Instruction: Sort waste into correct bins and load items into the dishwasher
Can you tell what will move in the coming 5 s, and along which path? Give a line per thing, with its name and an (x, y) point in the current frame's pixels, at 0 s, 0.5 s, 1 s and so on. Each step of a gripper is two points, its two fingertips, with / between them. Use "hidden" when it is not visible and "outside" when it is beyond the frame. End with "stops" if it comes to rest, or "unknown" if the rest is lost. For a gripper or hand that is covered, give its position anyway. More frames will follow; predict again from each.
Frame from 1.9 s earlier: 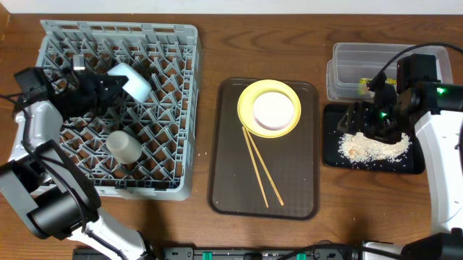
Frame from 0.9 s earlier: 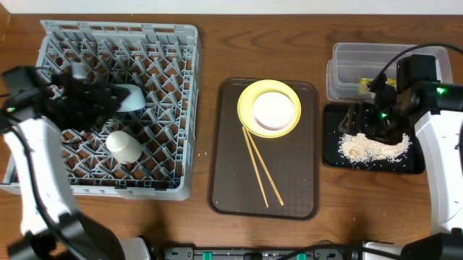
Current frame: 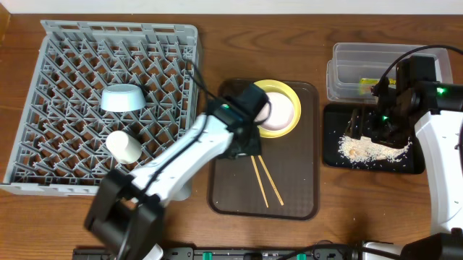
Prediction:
wooden chopstick: (255, 167) (255, 167) (253, 167) (250, 168) (245, 166) (214, 138) (189, 115) (184, 108) stops
left gripper: (258, 152)/(233, 152) (264, 159)/(233, 161) (260, 160)/(236, 161) (255, 160)/(239, 161) (248, 159)/(240, 159) (218, 131)/(209, 131) (194, 110)/(182, 110) (196, 108)/(176, 108) (223, 122)/(198, 122) (252, 145)/(227, 147) (270, 162)/(249, 165)

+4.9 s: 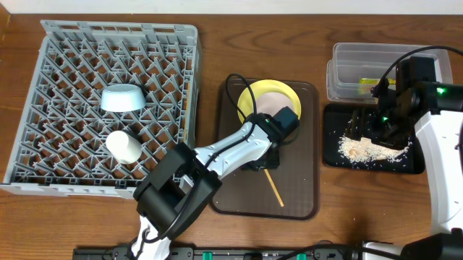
wooden chopstick: (265, 168) (256, 171) (238, 156) (190, 128) (177, 120) (178, 126) stops
pale pink bowl: (273, 110) (274, 110) (275, 110) (275, 110) (275, 110) (275, 110) (275, 110) (275, 110) (272, 110) (263, 110) (255, 109)
left gripper: (273, 162)/(247, 165) (259, 163)/(251, 164) (243, 147)/(234, 148) (195, 120)/(186, 120) (182, 111)/(173, 111) (188, 112)/(169, 111) (228, 96)/(203, 92) (279, 117)/(258, 108) (293, 133)/(279, 123) (285, 130)/(274, 122) (277, 126)/(269, 121)

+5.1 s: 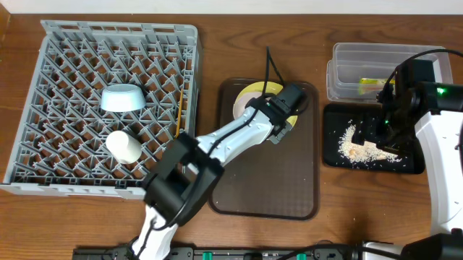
pale pink bowl: (253, 109) (221, 78) (172, 71) (160, 69) (160, 71) (152, 79) (150, 81) hidden hidden (150, 81) (150, 81)
yellow plate: (266, 110) (266, 110) (266, 110) (266, 110) (266, 110) (266, 110) (266, 110) (266, 110) (266, 110) (265, 109) (257, 108)
left gripper: (276, 126)/(268, 121) (242, 98)/(234, 94) (188, 66)/(185, 71) (169, 59)/(166, 64) (166, 59)/(163, 65) (144, 56)/(136, 72) (149, 57)/(142, 71) (222, 88)/(214, 96) (263, 126)/(252, 120) (283, 144)/(273, 132) (274, 134)/(267, 127)

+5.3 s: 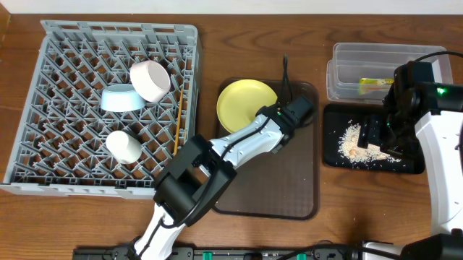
yellow plate: (248, 108) (239, 109) (218, 81) (200, 78) (193, 83) (185, 92) (183, 101) stops
left gripper: (271, 131)/(263, 124) (260, 130)/(253, 123) (241, 103)/(234, 97) (220, 80)/(216, 83) (208, 71)/(205, 78) (196, 78)/(193, 83) (180, 67)/(182, 85) (156, 99)/(158, 118) (152, 133)/(142, 146) (155, 163)/(130, 172) (155, 163)/(130, 172)
right gripper: (360, 145)/(381, 149) (360, 146)/(381, 149) (360, 146)/(381, 149) (360, 146)/(381, 149) (360, 146)/(381, 149) (360, 147)/(381, 149) (360, 145)/(381, 149) (344, 115)/(367, 118) (348, 145)/(369, 150) (357, 192)/(376, 201) (357, 199)/(375, 207)

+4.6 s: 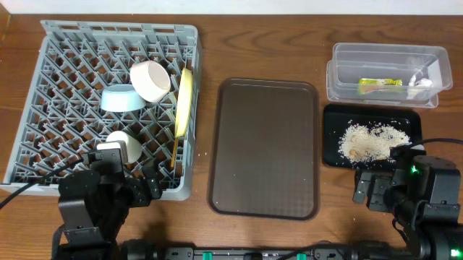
left gripper: (155, 163)/(130, 172) (155, 163)/(130, 172) (155, 163)/(130, 172) (155, 163)/(130, 172) (155, 163)/(130, 172) (155, 163)/(130, 172) (161, 162)/(119, 168) (169, 157)/(114, 160) (172, 148)/(133, 146) stops
right gripper: (357, 199)/(375, 207) (357, 199)/(375, 207) (361, 147)/(407, 155) (354, 147)/(399, 152) (348, 147)/(391, 149) (342, 147)/(385, 147) stops

